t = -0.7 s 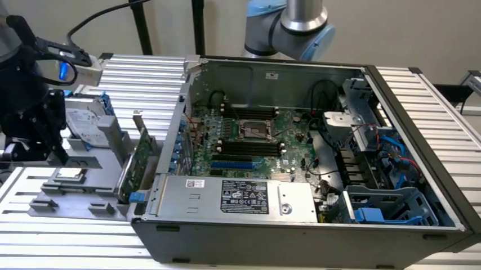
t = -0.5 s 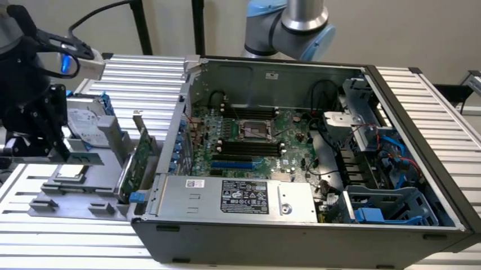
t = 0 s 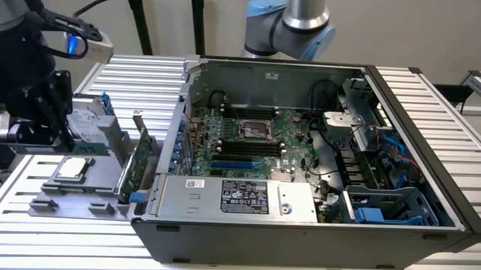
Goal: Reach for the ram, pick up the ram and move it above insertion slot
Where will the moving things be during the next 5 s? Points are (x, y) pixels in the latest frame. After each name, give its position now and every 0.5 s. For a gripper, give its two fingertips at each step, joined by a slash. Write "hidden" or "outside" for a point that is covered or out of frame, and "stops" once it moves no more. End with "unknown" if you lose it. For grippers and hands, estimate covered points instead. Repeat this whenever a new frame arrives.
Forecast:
green RAM stick: (59, 149) (67, 138) (77, 127) (88, 116) (104, 110) (121, 106) (137, 103) (151, 98) (163, 93) (177, 90) (192, 88)
gripper: (74, 148)/(73, 150) (84, 137)/(83, 139) (96, 124)/(95, 127) (110, 112)/(109, 114) (127, 105)/(126, 107) (145, 103)/(145, 105) (161, 100)/(161, 102) (174, 95)/(173, 97) (184, 90)/(184, 92) (195, 85)/(195, 87) (208, 81)/(208, 83)

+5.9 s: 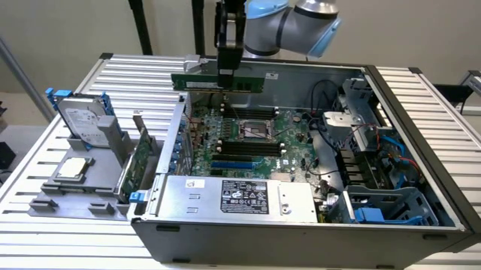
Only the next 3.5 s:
green RAM stick: (218, 83) (229, 84) (241, 84) (251, 84) (255, 86) (259, 88) (262, 89) (266, 91)
gripper: (235, 81)/(235, 83) (249, 83)/(250, 84) (259, 83)/(260, 84) (266, 83)/(266, 84) (271, 84)/(272, 86) (276, 86)/(276, 88) (278, 88)/(278, 90) (279, 90)/(279, 91)

